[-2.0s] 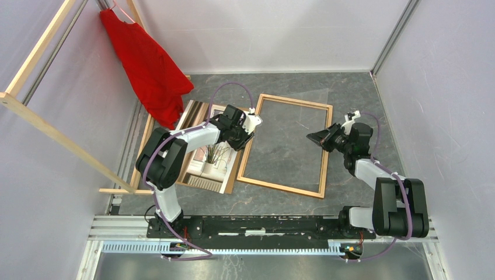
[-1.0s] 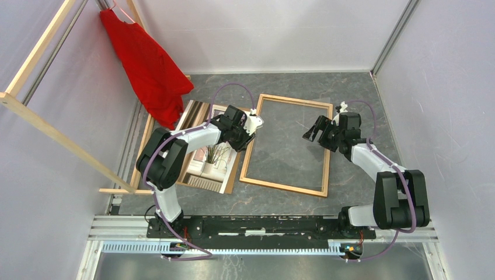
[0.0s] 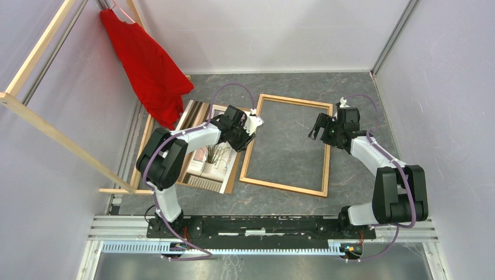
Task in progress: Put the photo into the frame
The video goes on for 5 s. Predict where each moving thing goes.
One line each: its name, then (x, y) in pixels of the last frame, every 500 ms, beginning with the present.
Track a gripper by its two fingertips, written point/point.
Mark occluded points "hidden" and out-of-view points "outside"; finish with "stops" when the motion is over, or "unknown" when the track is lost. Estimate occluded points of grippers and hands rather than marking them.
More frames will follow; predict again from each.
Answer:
robot's left gripper: (242, 144)/(246, 149) (243, 144)/(247, 149) (250, 138)/(254, 143) (189, 110)/(199, 116) (158, 125)/(169, 131) (158, 132)/(168, 137) (164, 132)/(173, 138) stops
robot's right gripper: (309, 135)/(327, 142) (313, 133)/(331, 141) (313, 141)/(329, 149) (254, 124)/(272, 126) (224, 138)/(243, 139) (231, 135)/(250, 137) (232, 131)/(250, 135) (238, 123)/(255, 128) (236, 116)/(252, 122) stops

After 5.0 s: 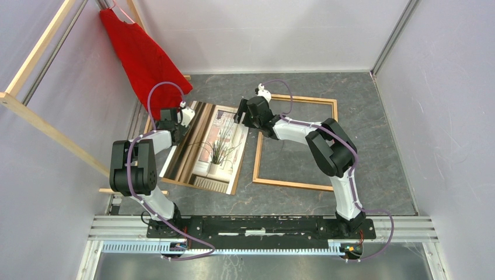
photo of a plant: (208, 145) (208, 145) (214, 142) (277, 92) (376, 102) (358, 118) (331, 138) (312, 150) (300, 145) stops
robot's left gripper: (167, 132)/(176, 138) (168, 132)/(176, 138) (167, 132)/(179, 139) (167, 129)/(181, 138) (170, 131)/(184, 140) (175, 132)/(189, 141) (178, 132)/(191, 142) stops
robot's right gripper: (235, 117)/(250, 120) (229, 117)/(243, 120) (242, 118)/(242, 118) (316, 67)/(316, 67) (393, 66)/(393, 66) (322, 126)/(322, 126) (301, 118)/(301, 118) (295, 117)/(295, 117) (293, 109)/(293, 109) stops

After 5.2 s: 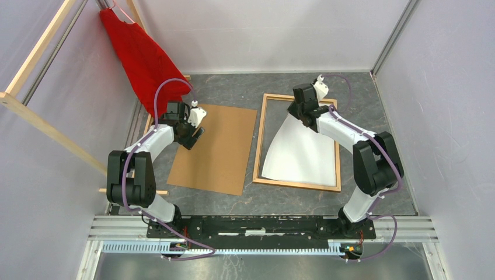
brown backing board: (214, 147) (214, 147) (214, 147) (214, 147) (214, 147) (213, 147) (210, 146) (208, 141) (210, 138) (220, 136) (223, 120)
robot's left gripper: (179, 135)/(191, 144) (178, 135)/(191, 144) (178, 135)/(191, 145) (162, 124)/(177, 133) (158, 134)/(172, 143) (159, 133)/(173, 142) (163, 133)/(177, 141) (164, 134)/(178, 143) (173, 135)/(186, 144) (188, 127)/(201, 140) (203, 143)/(206, 168)
robot's right gripper: (293, 108)/(293, 108) (284, 106)/(297, 113) (277, 101)/(295, 109) (241, 119)/(259, 123) (231, 144)/(250, 146) (234, 143)/(253, 146) (230, 138)/(247, 145) (224, 118)/(235, 128) (220, 124)/(228, 131) (239, 133)/(239, 133) (240, 111)/(240, 111)

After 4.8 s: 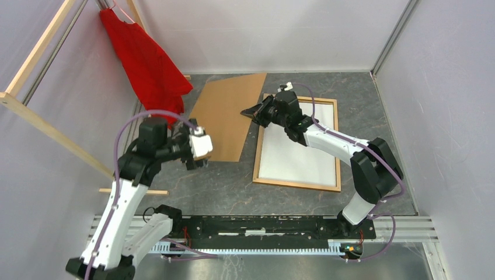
brown backing board: (226, 118) (218, 125) (214, 125) (212, 126) (213, 131) (211, 138) (210, 132) (208, 115) (239, 105) (268, 117) (301, 118)
robot's left gripper: (203, 129)/(209, 153) (204, 144)/(205, 165) (203, 145)/(203, 145) (200, 140)/(200, 140) (198, 146)/(198, 146) (197, 150)/(197, 150) (195, 134)/(196, 142) (185, 95)/(200, 120) (187, 86)/(205, 109) (187, 93)/(205, 111) (221, 118)/(233, 132)
robot's right gripper: (242, 113)/(242, 113) (238, 116)/(238, 116) (237, 122)/(240, 128) (255, 124)/(264, 124) (257, 146)/(262, 122) (241, 154)/(242, 134) (237, 138)/(237, 138) (243, 123)/(243, 123) (269, 99)/(269, 99) (299, 108)/(299, 108) (335, 115)/(335, 115)

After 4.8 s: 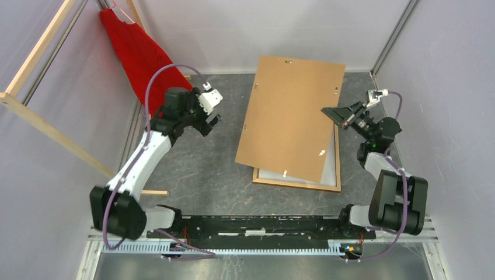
wooden picture frame: (299, 142) (299, 142) (299, 142) (299, 142) (286, 144) (268, 147) stops
photo of a plant: (299, 142) (299, 142) (299, 142) (299, 142) (286, 144) (268, 147) stops
brown backing board: (292, 117) (311, 119) (320, 122) (320, 124) (308, 129) (288, 138) (274, 147) (270, 148) (268, 146) stops
robot's left gripper: (202, 106)/(216, 123) (244, 121)/(255, 131) (257, 127)/(265, 132) (260, 130)/(263, 132) (250, 129)/(253, 131) (230, 132)/(232, 133) (215, 124)/(226, 129) (207, 127)/(217, 132) (208, 134)/(217, 139) (211, 137)/(219, 143) (213, 141)/(220, 147)
robot's right gripper: (323, 109)/(323, 109) (344, 115)/(344, 115) (349, 116)/(349, 116) (349, 117)/(349, 117) (338, 118)/(338, 118) (316, 128)/(316, 128) (304, 137)/(304, 137) (298, 139)/(298, 139) (296, 135)/(296, 135) (294, 134)/(294, 134) (294, 132)/(294, 132)

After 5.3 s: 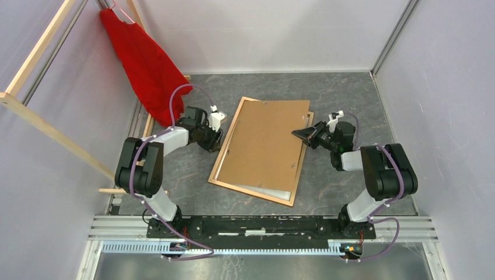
robot's left gripper: (214, 144)/(220, 148) (216, 146)/(220, 149) (217, 148)/(219, 151) (216, 151)/(218, 153) (215, 146)/(217, 148) (215, 146)/(217, 148) (216, 147)/(218, 150) (215, 151)/(217, 153) (215, 153)/(217, 155) stops
robot's right gripper: (293, 133)/(293, 133) (292, 134)/(292, 134) (289, 132)/(289, 133) (282, 131)/(294, 139) (292, 128)/(310, 133) (263, 163)/(272, 160) (267, 189)/(267, 189) (263, 191)/(263, 191) stops

